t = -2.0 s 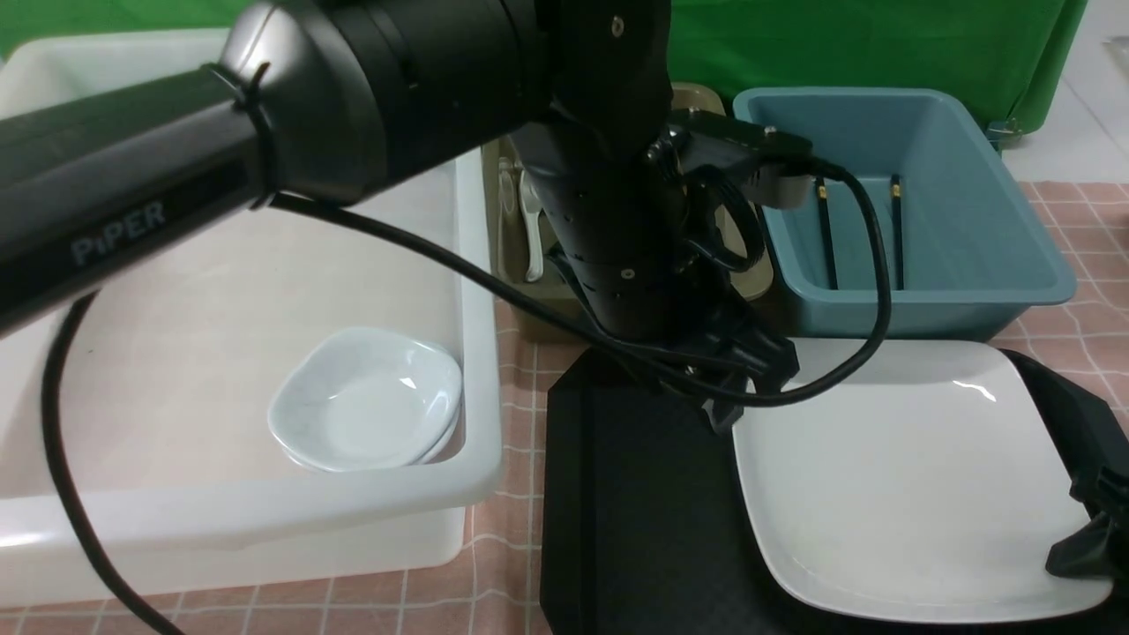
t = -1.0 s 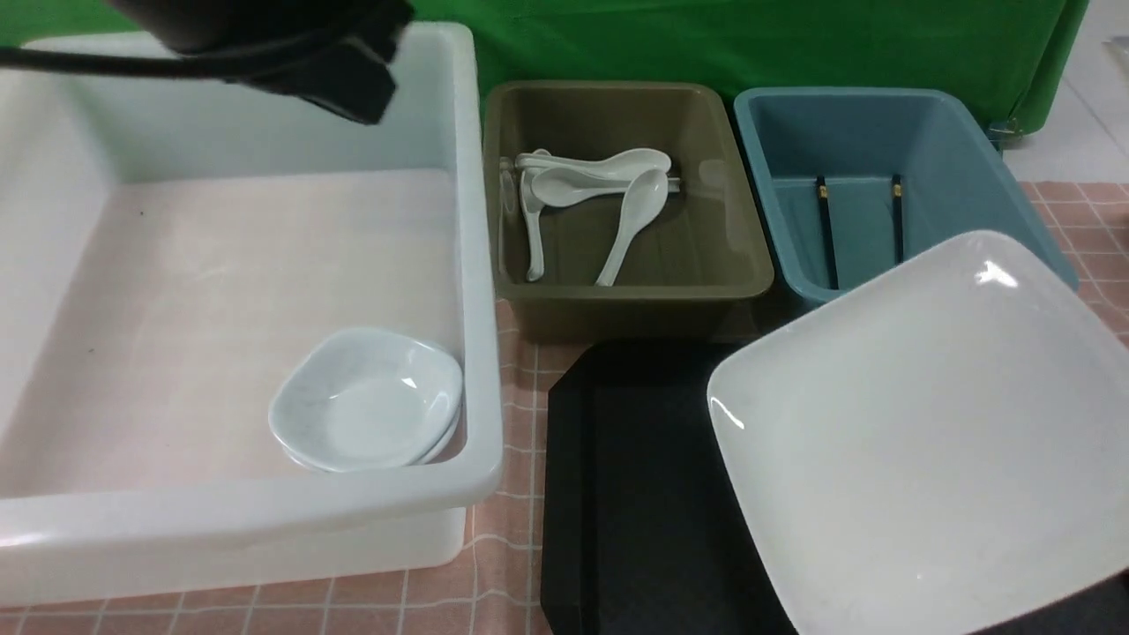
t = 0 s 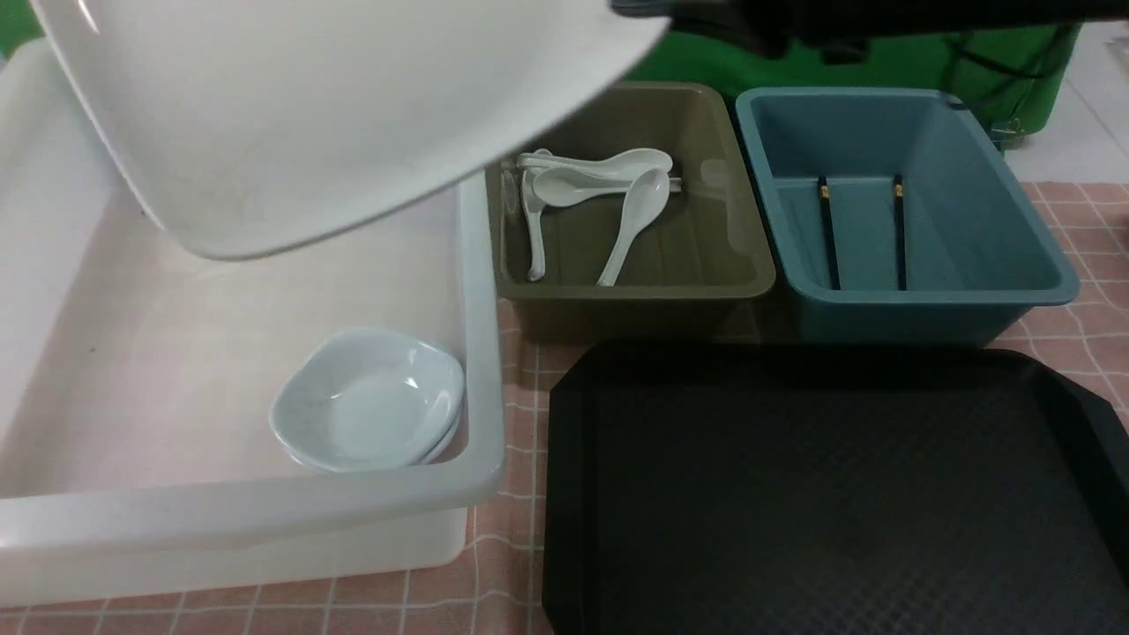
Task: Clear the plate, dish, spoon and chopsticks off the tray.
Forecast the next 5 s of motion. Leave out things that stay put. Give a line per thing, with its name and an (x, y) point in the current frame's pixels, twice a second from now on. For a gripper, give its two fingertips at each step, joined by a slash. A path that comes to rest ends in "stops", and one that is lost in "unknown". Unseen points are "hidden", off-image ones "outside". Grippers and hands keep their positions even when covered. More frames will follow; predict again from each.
white square plate: (339, 39) (152, 79) (169, 137) (176, 222) (203, 317) (198, 325) (198, 325) (198, 325) (198, 325) (196, 322) (194, 312)
stacked small white dishes: (367, 400) (367, 400) (367, 400) (367, 400) (367, 400) (356, 434) stops
robot's left gripper: outside outside outside outside outside outside outside (61, 258)/(62, 257) (98, 453)/(98, 453) (96, 495)/(96, 495) (91, 382)/(92, 382)
robot's right gripper: outside (319, 66)/(328, 73) (320, 147)/(328, 155) (293, 162)/(315, 181) (293, 166)/(322, 187) (299, 132)/(353, 157) outside (1097, 32)/(1102, 30) (1107, 250)/(1112, 247) stops

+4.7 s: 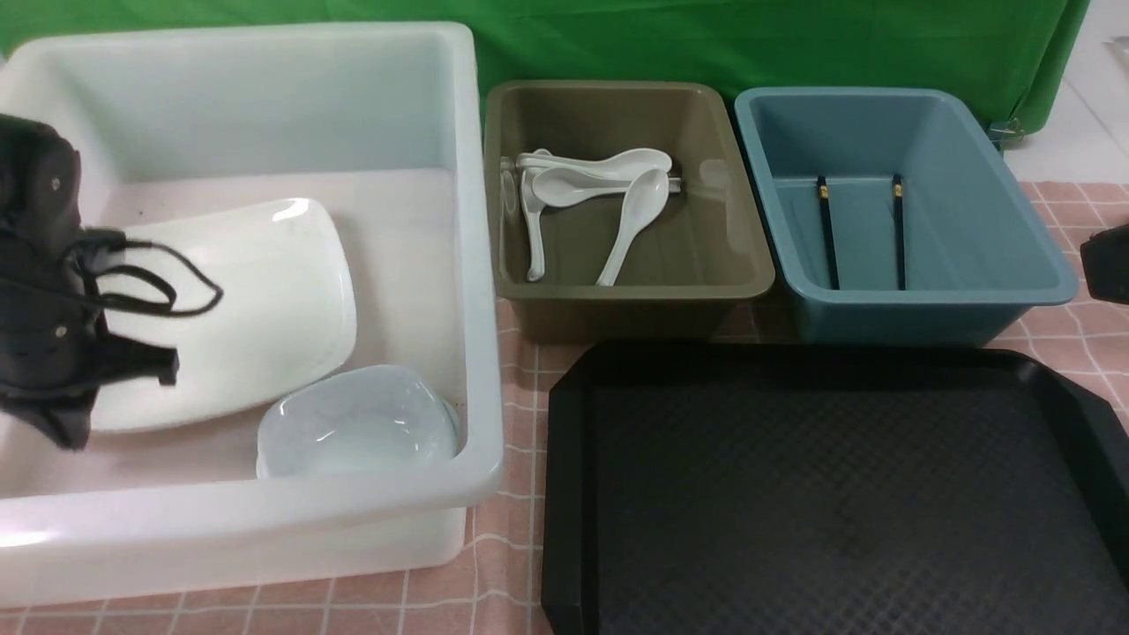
white square plate: (192, 317) (195, 308) (197, 299) (199, 289) stops
robot's left gripper: (77, 438)/(78, 438) (101, 393)/(102, 393) (105, 420)/(106, 420) (72, 300)/(73, 300) (130, 231)/(130, 231) (177, 225)/(178, 225) (182, 233)/(182, 233) (172, 268)/(173, 268) (219, 275)/(219, 275) (287, 253)/(288, 253) (152, 401)/(152, 401)
robot's right gripper: (1104, 250)/(1112, 246) (1103, 250)/(1114, 245) (1103, 253)/(1115, 247) outside outside outside outside outside outside outside outside

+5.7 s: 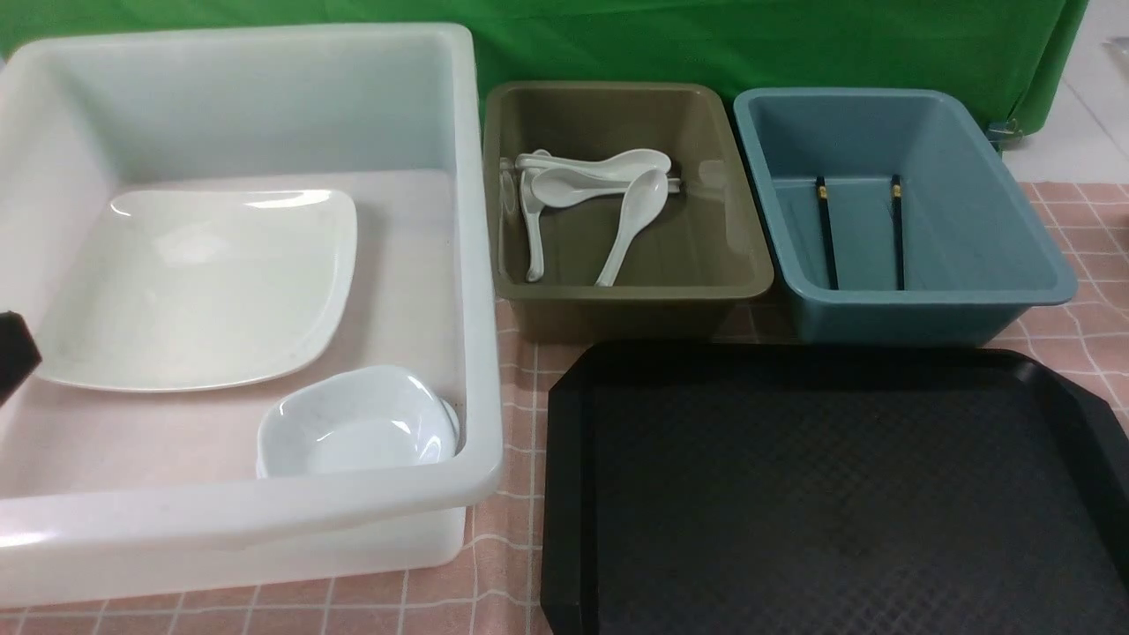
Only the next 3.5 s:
robot's left gripper: (7, 335)/(8, 335) outside (8, 552)/(9, 552) (46, 564)/(47, 564) stops

